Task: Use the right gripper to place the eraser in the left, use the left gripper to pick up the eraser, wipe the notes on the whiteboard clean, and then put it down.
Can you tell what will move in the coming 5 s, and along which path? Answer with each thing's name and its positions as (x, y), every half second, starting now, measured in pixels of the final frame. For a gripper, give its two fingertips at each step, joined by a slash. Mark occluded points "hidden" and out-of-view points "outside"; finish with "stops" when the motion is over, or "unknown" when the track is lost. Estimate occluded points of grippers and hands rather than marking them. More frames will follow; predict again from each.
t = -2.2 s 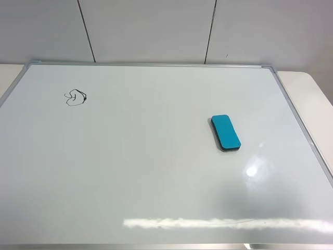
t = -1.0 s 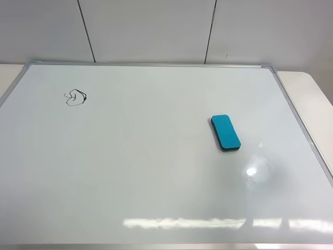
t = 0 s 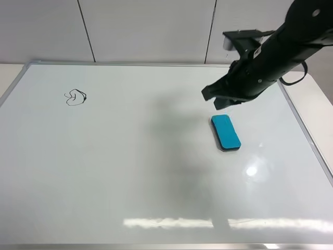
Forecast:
teal whiteboard eraser: (226, 133) (226, 133) (226, 133) (226, 133) (226, 133) (216, 135) (193, 141) (129, 148) (77, 150) (65, 151) (65, 151)
right gripper: (217, 109)/(241, 101) (215, 121)/(240, 114) (214, 129)/(238, 124) (214, 130)/(235, 126) (215, 129)/(234, 126) (205, 133)/(224, 128) (182, 138)/(201, 133) (119, 144)/(138, 140) (65, 144)/(87, 141) (53, 146)/(77, 142) (47, 144)/(81, 139)

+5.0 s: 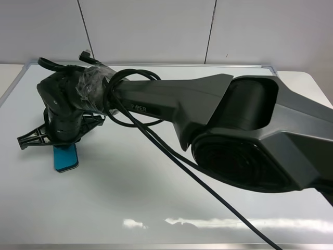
right gripper: (47, 145)/(81, 140) (38, 134)/(81, 129) (20, 119)/(71, 106) (56, 64)/(97, 46) (83, 22)/(117, 0) (285, 27)/(330, 0) outside outside outside outside outside

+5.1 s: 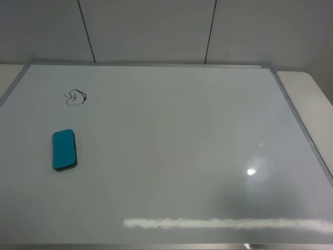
left gripper: outside outside outside outside outside outside outside outside (27, 149)/(77, 141) (34, 152)/(81, 146) (40, 155)/(84, 149)

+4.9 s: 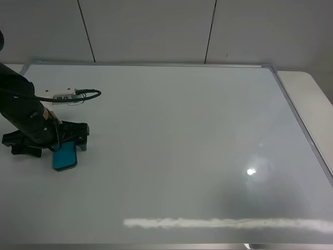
teal whiteboard eraser: (65, 150) (64, 150) (62, 151) (54, 114) (54, 98) (57, 95) (71, 95) (87, 96) (75, 94) (82, 95) (87, 96)
left gripper: (40, 155)/(84, 149) (43, 155)/(82, 150) (50, 154)/(74, 151) (43, 115)/(67, 116) (43, 98)/(64, 101) (48, 93)/(66, 98) (61, 93)/(79, 98) (78, 95)/(95, 99) (65, 93)/(82, 97) (72, 94)/(89, 98) (78, 94)/(95, 99)

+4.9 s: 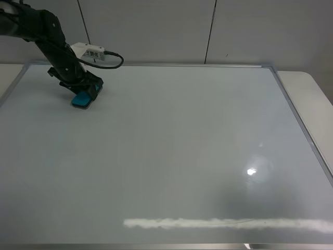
teal whiteboard eraser: (87, 96) (79, 96) (59, 95) (74, 95) (49, 90) (26, 126) (27, 137) (32, 142) (37, 145) stops
left gripper: (78, 94)/(95, 99) (69, 95)/(87, 99) (49, 94)/(67, 98) (64, 94)/(83, 98) (37, 89)/(59, 94) (15, 125)/(39, 128) (13, 136)/(42, 138) (17, 141)/(51, 141) (19, 144)/(58, 144) (18, 139)/(55, 140) (12, 136)/(53, 137)

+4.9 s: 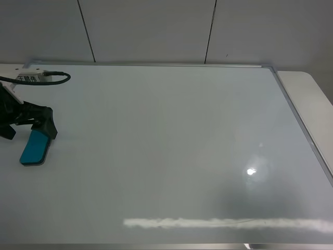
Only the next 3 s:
left gripper: (14, 137)/(54, 138) (2, 127)/(44, 135) outside outside outside outside outside

